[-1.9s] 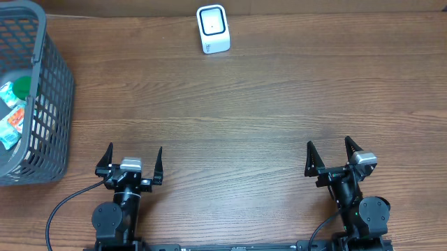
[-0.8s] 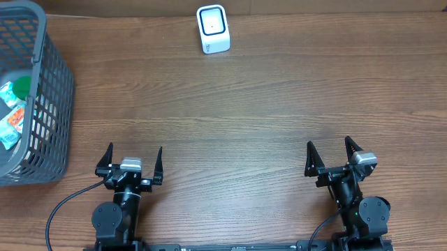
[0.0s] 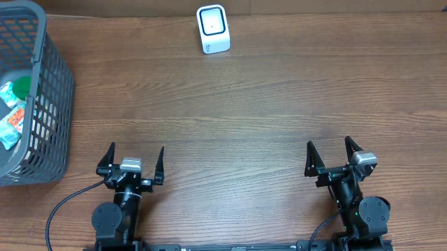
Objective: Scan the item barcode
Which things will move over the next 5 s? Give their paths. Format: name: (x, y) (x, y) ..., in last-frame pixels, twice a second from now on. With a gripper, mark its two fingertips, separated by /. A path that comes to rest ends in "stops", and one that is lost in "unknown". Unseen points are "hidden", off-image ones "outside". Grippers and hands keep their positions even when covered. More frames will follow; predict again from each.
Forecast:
orange tissue pack: (20, 120) (20, 120) (20, 120) hidden (20, 120) hidden (21, 116) (20, 112) (19, 110) stops
robot's left gripper: (119, 144)/(157, 148) (100, 124)/(145, 128) (98, 65)/(144, 70) (69, 19)/(110, 11) outside (10, 147)/(30, 115) (35, 158)/(55, 130) (49, 147)/(53, 142) (51, 146)/(51, 146) (26, 146)/(42, 125) (32, 150)/(54, 124)

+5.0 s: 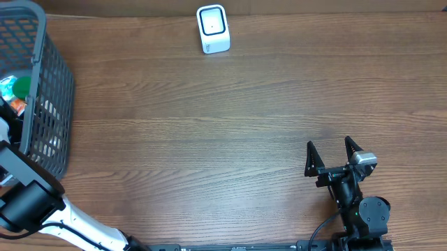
beige paper pouch: (38, 131) (38, 131) (24, 102) (6, 67) (111, 73) (213, 91) (243, 101) (264, 113) (256, 121) (266, 135) (266, 135)
robot's left gripper: (32, 150)/(54, 124) (44, 138)/(45, 138) (34, 134)/(35, 133) outside (129, 71)/(130, 71) (229, 109)/(230, 109) (260, 107)/(261, 107) (265, 121)/(265, 121) (251, 120)/(254, 117) (241, 109)/(245, 104) (191, 31)/(195, 30)

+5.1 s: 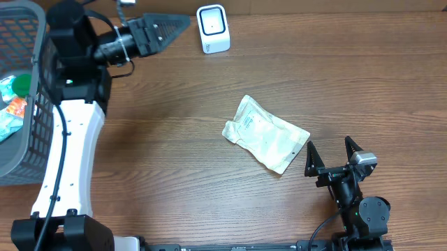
orange tissue pack: (21, 108) hidden hidden hidden (21, 108) (21, 108) (21, 108) hidden hidden hidden (59, 64)
robot's left gripper: (180, 26)/(185, 22) (134, 18)/(146, 9) (75, 23)/(112, 14) outside/(40, 30) outside outside/(7, 101) (13, 122)/(29, 108) (24, 116)/(36, 105) (35, 114)/(35, 114) (10, 99)/(10, 99) (51, 76)/(51, 75)

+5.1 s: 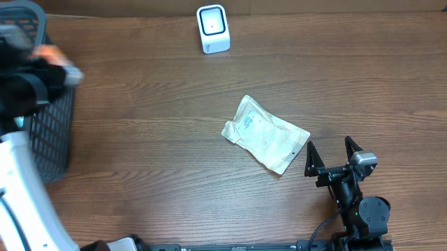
orange tissue pack: (59, 64) (182, 104) hidden (198, 128) stops
robot's left gripper: (80, 78)/(80, 78) (198, 119)/(198, 119) (197, 131)/(199, 131) (182, 110)/(211, 109) (57, 48)/(101, 32) outside/(4, 68) outside/(24, 98) outside/(27, 93) (13, 122)/(43, 111) (26, 118)/(28, 117) (32, 125)/(32, 125)

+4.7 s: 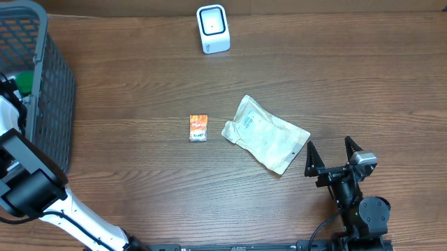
robot's left gripper: (29, 120)/(29, 120) (20, 117)/(20, 117) outside outside/(8, 93) outside/(15, 115) (3, 122)/(34, 121) (10, 124)/(40, 125) (21, 128)/(40, 128) (29, 129)/(29, 129) outside (5, 129)/(22, 120)

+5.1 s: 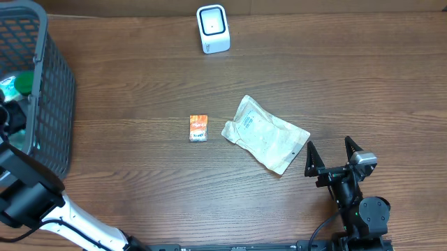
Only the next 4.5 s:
teal wipes packet: (17, 135) (17, 135) (17, 135) (1, 128) (0, 61) (84, 82) (163, 104) (166, 117) (166, 124) (167, 130)
robot's left gripper: (11, 136)/(28, 128) (7, 153)/(37, 138) (24, 145)/(25, 144) outside outside (103, 73)/(105, 73) (159, 115)/(163, 115) (154, 131)/(183, 126) (136, 67)/(171, 62) outside/(18, 38)

